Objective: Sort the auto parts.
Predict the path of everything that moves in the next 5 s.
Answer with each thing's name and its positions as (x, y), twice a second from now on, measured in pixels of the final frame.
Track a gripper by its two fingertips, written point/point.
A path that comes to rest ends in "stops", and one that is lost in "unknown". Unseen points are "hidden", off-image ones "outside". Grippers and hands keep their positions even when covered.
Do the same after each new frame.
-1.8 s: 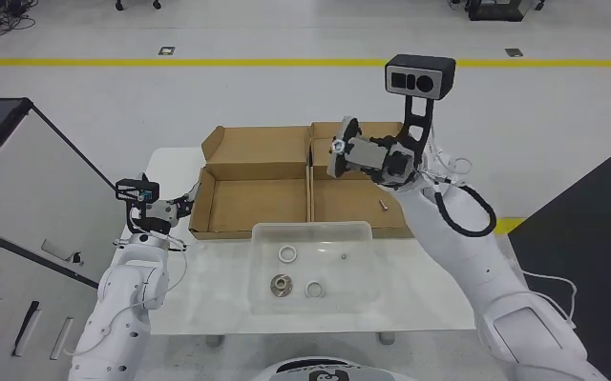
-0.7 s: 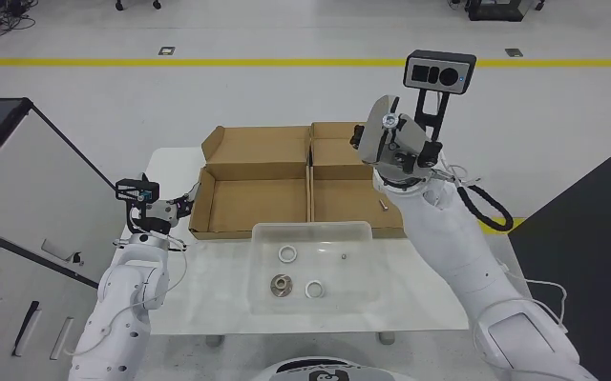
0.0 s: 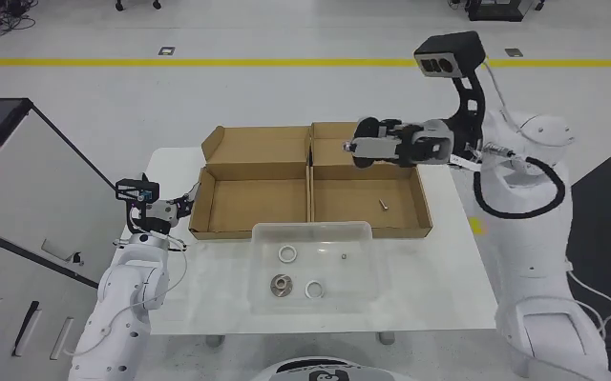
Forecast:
silver hex bolt: (349, 147) (345, 144) (363, 144) hidden hidden hidden hidden hidden hidden hidden (380, 210)
robot's right gripper: (344, 149)/(344, 149) (330, 141)/(330, 141) (371, 140)/(372, 140) (380, 167)/(381, 167) (384, 188)/(384, 187) (378, 186)/(378, 185) (377, 201)/(377, 201) (378, 210)/(378, 210) (382, 204)/(383, 204) (380, 210)/(381, 209) (373, 214)/(386, 202)

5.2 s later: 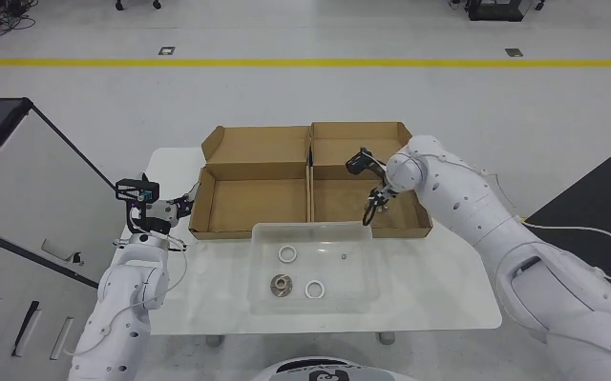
robot's right gripper: (366, 210)/(391, 189) (359, 206)/(389, 171) (351, 233)/(374, 185) (348, 259)/(367, 206) (344, 269)/(361, 213) (344, 283)/(358, 225) (339, 291)/(352, 236) (338, 291)/(353, 240) (341, 288)/(354, 251) (340, 285)/(354, 251) (337, 281)/(351, 248)

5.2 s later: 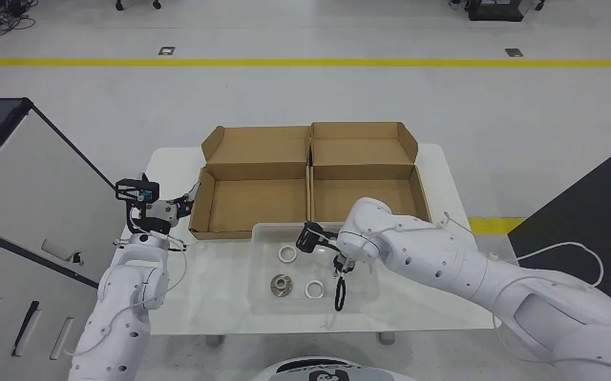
small silver bolt: hidden hidden hidden hidden hidden hidden hidden hidden (328, 268) (342, 261) (361, 244)
robot's right gripper: (337, 279)/(352, 245) (339, 272)/(350, 250) (340, 268)/(349, 251) (343, 263)/(348, 253) (340, 265)/(348, 252) (341, 259)/(345, 252) (343, 256)/(343, 255) (334, 258)/(334, 257) (331, 267)/(331, 266) (345, 258)/(345, 258) (353, 249)/(353, 249)

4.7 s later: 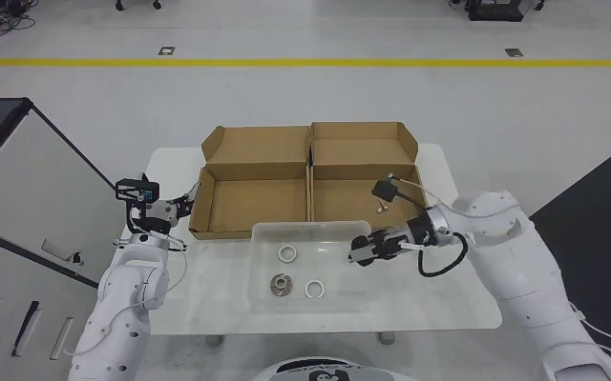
small silver bolt: (350, 258) (369, 234) (369, 228) (352, 204) (400, 163) (429, 142) (437, 142) (443, 144) (434, 139) (431, 145) (447, 140)
robot's right gripper: (349, 258)/(349, 258) (363, 235)/(363, 235) (368, 227)/(367, 227) (341, 205)/(341, 205) (385, 162)/(384, 163) (439, 136)/(437, 136) (388, 153)/(387, 154) (453, 137)/(451, 137) (444, 130)/(442, 130) (405, 154)/(404, 155) (441, 138)/(439, 138)

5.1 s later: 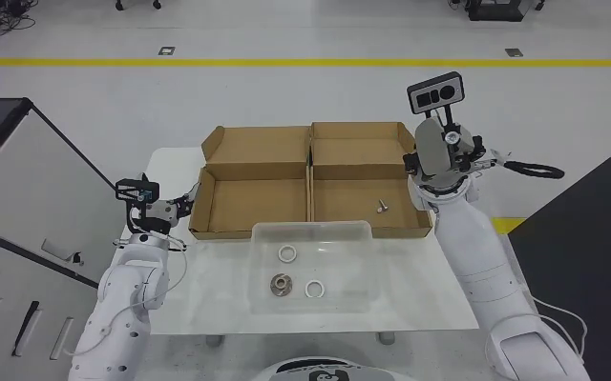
small silver bolt: (452, 138) (438, 142) (401, 152) (367, 159) (374, 161) hidden hidden hidden hidden hidden (368, 205)
robot's right gripper: (441, 138)/(439, 138) (441, 138)/(439, 138) (394, 156)/(394, 156) (361, 159)/(361, 159) (380, 162)/(380, 162) (375, 172)/(375, 172) (376, 177)/(376, 177) (381, 194)/(382, 194) (382, 202)/(382, 202) (366, 204)/(395, 196) (348, 190)/(389, 182)

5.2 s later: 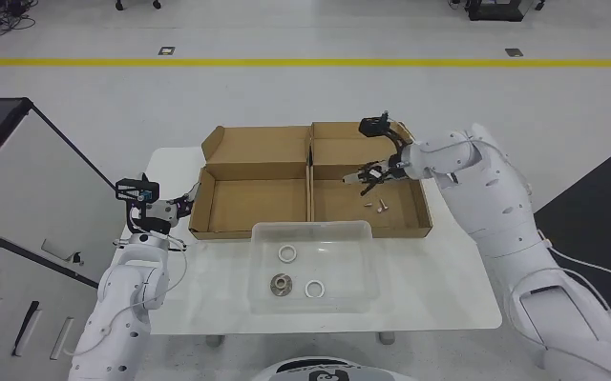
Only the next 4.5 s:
robot's left gripper: (140, 177)/(201, 185) (140, 177)/(201, 185) (140, 177)/(201, 185) (140, 176)/(201, 184) (146, 169)/(207, 182) (200, 153)/(251, 193) (244, 161)/(276, 216) (283, 186)/(305, 247) (295, 219)/(308, 282) (301, 229)/(308, 290)
robot's right gripper: (341, 183)/(378, 174) (374, 164)/(377, 172) (454, 153)/(410, 174) (475, 154)/(420, 177) stops

